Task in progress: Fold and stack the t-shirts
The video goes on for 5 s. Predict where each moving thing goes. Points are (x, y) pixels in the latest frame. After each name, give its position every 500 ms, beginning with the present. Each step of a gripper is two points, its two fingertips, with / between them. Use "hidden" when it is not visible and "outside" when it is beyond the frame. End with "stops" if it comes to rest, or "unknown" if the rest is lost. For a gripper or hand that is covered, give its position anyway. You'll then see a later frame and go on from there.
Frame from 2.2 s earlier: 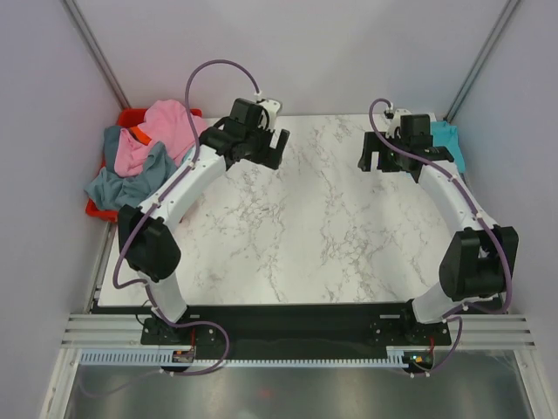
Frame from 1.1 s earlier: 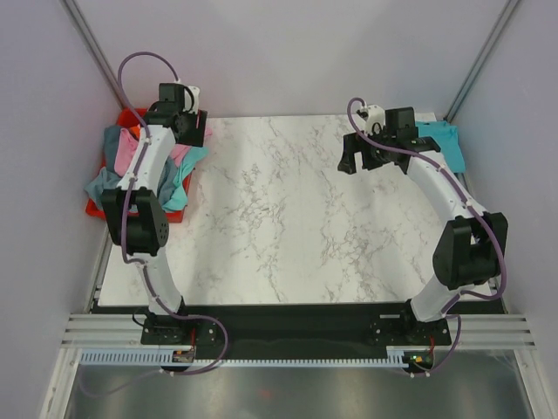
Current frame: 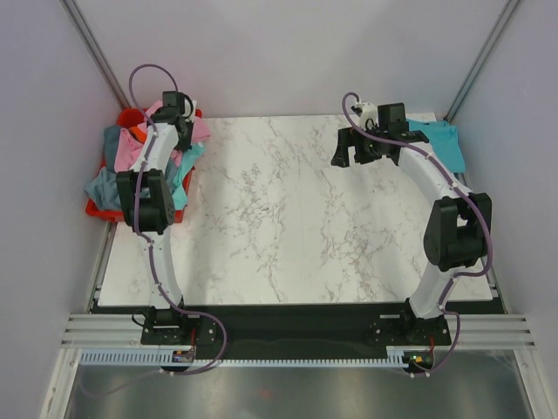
pink t-shirt: (162, 137) (162, 137) (164, 139) (186, 148) (249, 179) (294, 219) (293, 217) (293, 220) (315, 217) (339, 214) (353, 216)
robot's left gripper: (180, 149)/(182, 150) (176, 147)/(181, 148) (182, 152)/(182, 152) (209, 146)/(209, 146) (239, 94)/(239, 94) (246, 202)/(264, 211) (237, 194)/(256, 201) (258, 202)/(270, 205) (286, 216)/(286, 216) (333, 177)/(333, 177) (293, 186)/(306, 202)
robot's right gripper: (332, 163)/(354, 157) (331, 162)/(352, 156) (331, 161)/(352, 156) (340, 131)/(365, 122) (340, 126)/(365, 117) (330, 173)/(351, 163) (289, 189)/(305, 176) (301, 171)/(320, 154) (328, 157)/(350, 143) (345, 147)/(370, 137) (349, 152)/(374, 144)

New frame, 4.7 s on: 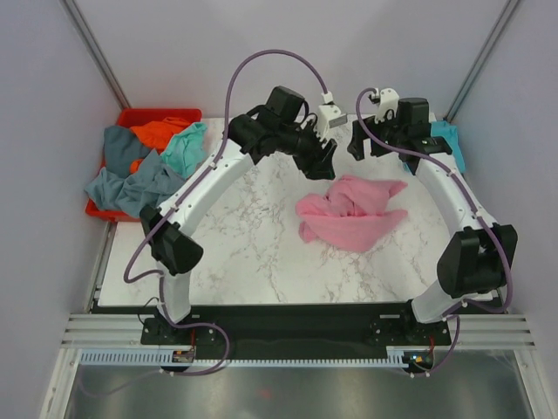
pink t-shirt: (351, 213) (354, 218) (354, 218) (354, 218) (354, 218) (355, 217) (308, 167) (298, 151) (304, 167) (305, 170) (307, 174)
robot's left gripper: (326, 163)/(334, 177) (267, 195)/(282, 208) (261, 200)/(277, 207) (280, 225)/(294, 222) (299, 234)/(309, 231) (305, 230)/(305, 230) (298, 124)/(298, 124) (303, 101)/(303, 101) (318, 129)/(318, 129) (318, 116)/(318, 116) (317, 110)/(317, 110)
robot's right gripper: (349, 148)/(374, 140) (341, 169)/(362, 163) (336, 179)/(353, 175) (338, 186)/(353, 183) (339, 190)/(355, 186) (342, 187)/(357, 184) (349, 152)/(367, 145) (352, 144)/(371, 137) (365, 122)/(371, 128) (368, 145)/(360, 164) (364, 150)/(356, 170)

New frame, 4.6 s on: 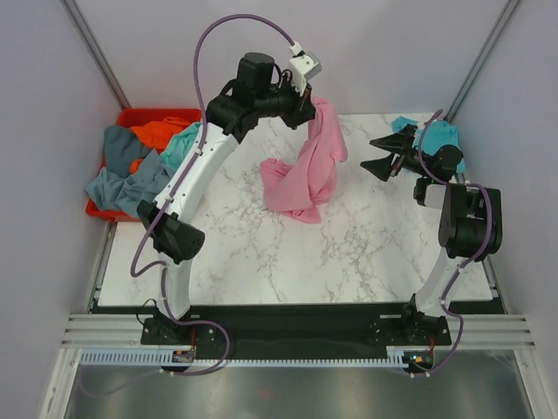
pink t-shirt: (305, 168) (307, 176) (309, 183) (310, 189) (307, 184) (304, 180) (305, 173) (306, 172) (318, 175) (339, 180) (337, 180)
robot's left gripper: (319, 114)/(319, 114) (320, 111)/(320, 111) (335, 157)/(335, 157) (336, 166)/(336, 166) (326, 154)/(326, 154) (317, 138)/(317, 138) (322, 121)/(322, 121) (326, 125)/(326, 125) (308, 119)/(324, 136) (277, 168)/(296, 184) (251, 178)/(269, 187)
robot's right gripper: (369, 144)/(361, 165) (361, 150)/(353, 170) (360, 135)/(352, 155) (349, 140)/(343, 159) (351, 140)/(345, 156) (355, 144)/(348, 163) (350, 152)/(344, 172) (343, 153)/(340, 165) (368, 144)/(368, 144) (397, 118)/(397, 118) (400, 125)/(400, 125)

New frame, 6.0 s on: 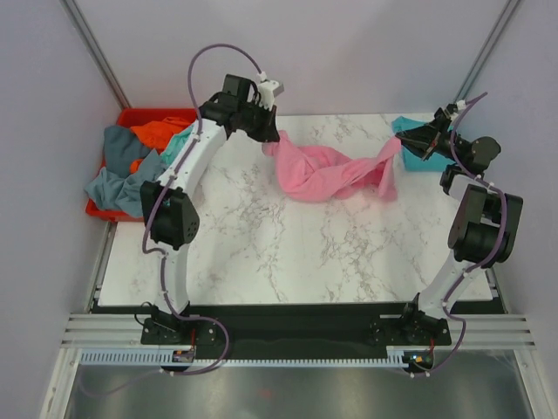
pink t-shirt: (330, 170) (306, 186) (303, 195) (302, 196) (302, 196) (302, 196) (302, 196) (319, 202) (334, 206) stops
robot's left gripper: (279, 140)/(279, 140) (278, 182)/(278, 182) (279, 192)/(279, 192) (275, 202)/(275, 202) (272, 224)/(272, 224) (273, 223)/(273, 223) (271, 220)/(271, 220) (260, 215)/(260, 215) (247, 177)/(269, 184) (241, 171)/(258, 174) (238, 174)/(253, 177)
robot's right gripper: (396, 136)/(395, 138) (394, 122)/(386, 137) (401, 81)/(398, 82) (430, 58)/(453, 65) (329, 141)/(350, 137) (314, 154)/(329, 151) (321, 161)/(321, 161) (394, 168)/(394, 168) (371, 181)/(387, 183) (364, 152)/(377, 153) (356, 150)/(368, 151)

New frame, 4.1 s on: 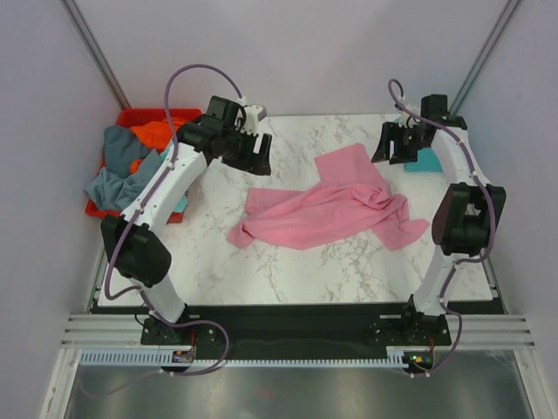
pink t-shirt: (334, 206) (334, 206) (334, 206) (334, 206) (334, 206) (334, 206) (334, 206) (333, 197) (332, 185) (330, 173) (321, 169)
robot's left gripper: (248, 166)/(270, 173) (239, 172)/(255, 175) (238, 176)/(253, 180) (238, 188)/(252, 191) (235, 188)/(252, 191) (244, 188)/(257, 190) (248, 189)/(256, 190) (254, 191)/(254, 191) (255, 174)/(255, 174) (262, 138)/(262, 138) (235, 119)/(235, 119)
robot's right gripper: (372, 161)/(389, 163) (361, 155)/(374, 156) (354, 150)/(366, 151) (354, 146)/(362, 146) (357, 147)/(357, 147) (358, 149)/(358, 149) (357, 149)/(357, 149) (358, 150)/(358, 150) (373, 139)/(373, 139) (394, 96)/(394, 96) (426, 96)/(426, 96)

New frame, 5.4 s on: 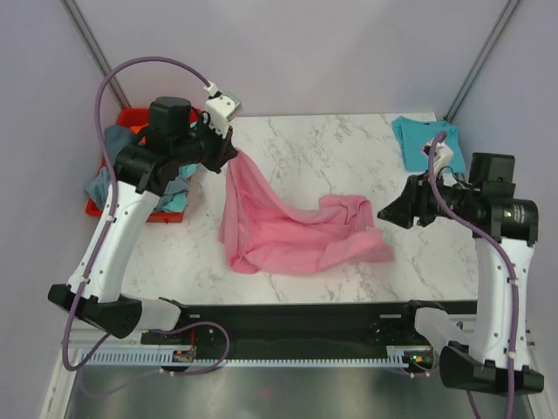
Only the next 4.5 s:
pink t-shirt: (292, 230) (309, 246) (310, 246) (310, 246) (310, 246) (317, 217) (318, 223) stops
robot's left gripper: (236, 152)/(236, 152) (251, 170)/(251, 170) (251, 176)/(251, 176) (252, 178)/(252, 178) (251, 175)/(251, 175) (254, 133)/(254, 133) (258, 143)/(258, 143) (257, 146)/(257, 146) (260, 152)/(260, 152) (260, 150)/(260, 150)
robot's right gripper: (379, 212)/(391, 206) (369, 167)/(379, 171) (358, 182)/(366, 186) (346, 199)/(356, 203) (357, 200)/(357, 200) (375, 152)/(375, 152) (358, 208)/(370, 207) (375, 197)/(384, 202) (376, 195)/(385, 201) (384, 194)/(392, 200)

